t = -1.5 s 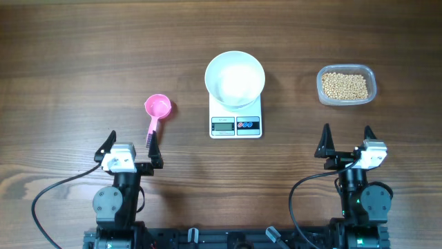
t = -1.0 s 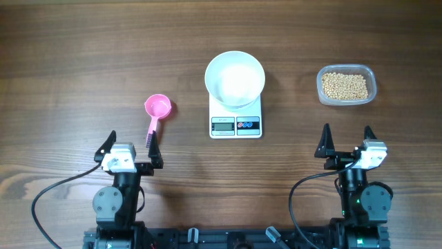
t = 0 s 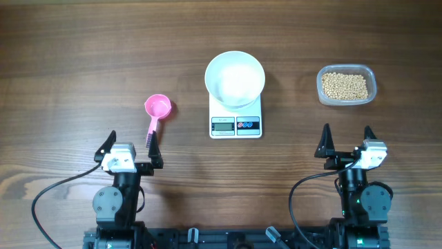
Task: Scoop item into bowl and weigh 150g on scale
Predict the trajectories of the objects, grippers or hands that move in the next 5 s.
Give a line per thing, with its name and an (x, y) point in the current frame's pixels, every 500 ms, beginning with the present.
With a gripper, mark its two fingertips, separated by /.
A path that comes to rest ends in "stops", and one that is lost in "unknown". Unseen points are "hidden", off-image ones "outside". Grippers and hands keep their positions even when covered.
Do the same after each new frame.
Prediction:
robot's left gripper: (116, 131)/(153, 132) (116, 131)/(153, 132) (116, 132)/(153, 132) (116, 131)/(153, 132) (121, 125)/(160, 130) (102, 121)/(145, 124) (90, 103)/(137, 105) (98, 98)/(143, 100) (145, 94)/(178, 99) (120, 97)/(157, 86) (123, 113)/(157, 96)

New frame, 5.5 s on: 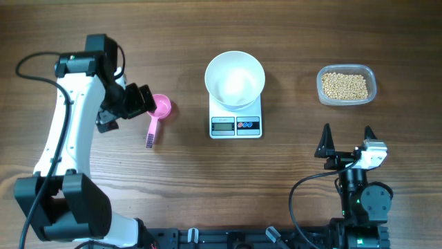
pink measuring scoop: (157, 114) (157, 114) (157, 114) (157, 114) (157, 114) (157, 114) (157, 114) (157, 114) (157, 114) (148, 114) (144, 111)
robot's left gripper: (120, 126)/(153, 112) (131, 139)/(160, 126) (133, 133)/(161, 121) (132, 131)/(160, 119) (133, 135)/(161, 124) (139, 133)/(161, 123) (145, 134)/(163, 125) (153, 132)/(161, 128) (153, 134)/(162, 129) (147, 135)/(154, 131) (152, 131)/(153, 130)

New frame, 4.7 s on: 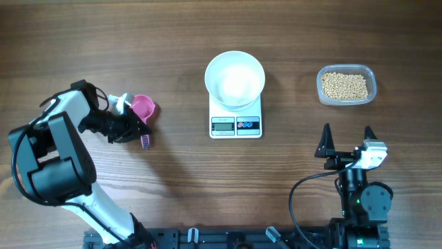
pink measuring scoop: (143, 115) (144, 107) (146, 99) (147, 91) (140, 74) (141, 60) (156, 40) (180, 16) hidden hidden (246, 0)
robot's left gripper: (148, 134)/(151, 132) (156, 130)/(156, 130) (161, 110)/(161, 110) (161, 103)/(161, 103) (154, 83)/(154, 82) (154, 80)/(154, 80) (169, 45)/(169, 45) (197, 37)/(197, 37) outside outside outside
robot's right gripper: (327, 125)/(365, 127) (327, 125)/(365, 127) (327, 125)/(365, 127) (327, 125)/(365, 127) (329, 122)/(366, 124) (337, 123)/(367, 117) (333, 102)/(372, 96) (295, 84)/(318, 70) (299, 50)/(303, 50) (305, 35)/(290, 60) (305, 35)/(290, 62)

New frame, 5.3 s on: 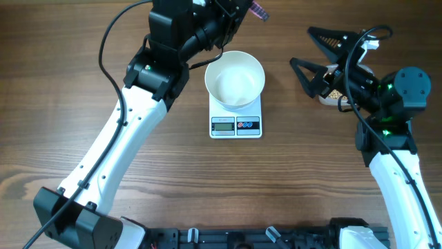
pink measuring scoop: (239, 0) (236, 0) (241, 0) (257, 6) (264, 16) (268, 20) stops
robot's left gripper: outside outside (256, 6)/(256, 6) (277, 19)/(277, 19) (282, 29)/(282, 29) (288, 33)/(288, 33) stops
robot's right gripper: (308, 31)/(292, 59) (292, 40)/(281, 66) (283, 46)/(277, 62) (288, 40)/(281, 56) (288, 41)/(283, 52) (287, 43)/(284, 50) stops

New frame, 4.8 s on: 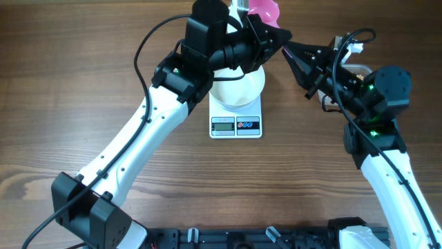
pink measuring scoop: (270, 21) (270, 22) (269, 22) (267, 25) (270, 26) (275, 26) (280, 26) (274, 35) (287, 34) (338, 25) (362, 53)
robot's left gripper: (291, 36)/(291, 36) (291, 36)/(291, 36) (290, 37)/(291, 35) (283, 44)/(294, 33) (260, 36)/(269, 26) (261, 32)/(271, 21) (238, 29)/(247, 16) (234, 23)/(245, 10) (191, 38)/(210, 27) (200, 77)/(200, 77) (232, 96)/(232, 96)
robot's right gripper: (286, 45)/(285, 48) (286, 45)/(284, 48) (285, 47)/(285, 47) (285, 47)/(285, 47) (292, 52)/(291, 52) (289, 55)/(289, 55) (296, 53)/(296, 53) (290, 64)/(290, 64) (300, 61)/(300, 61) (352, 42)/(352, 43) (357, 78)/(357, 78)

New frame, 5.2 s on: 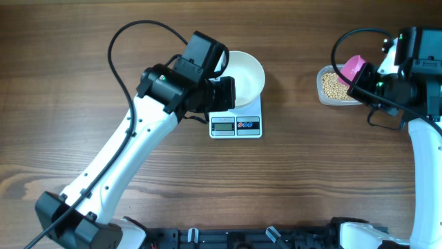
pink measuring scoop: (357, 75) (364, 69) (367, 66) stops
robot's left gripper: (231, 99)/(231, 99) (232, 121)/(232, 121) (244, 129)/(244, 129) (241, 122)/(241, 122) stops
robot's right gripper: (355, 88)/(356, 88) (363, 83)/(363, 84) (364, 81)/(365, 81) stops

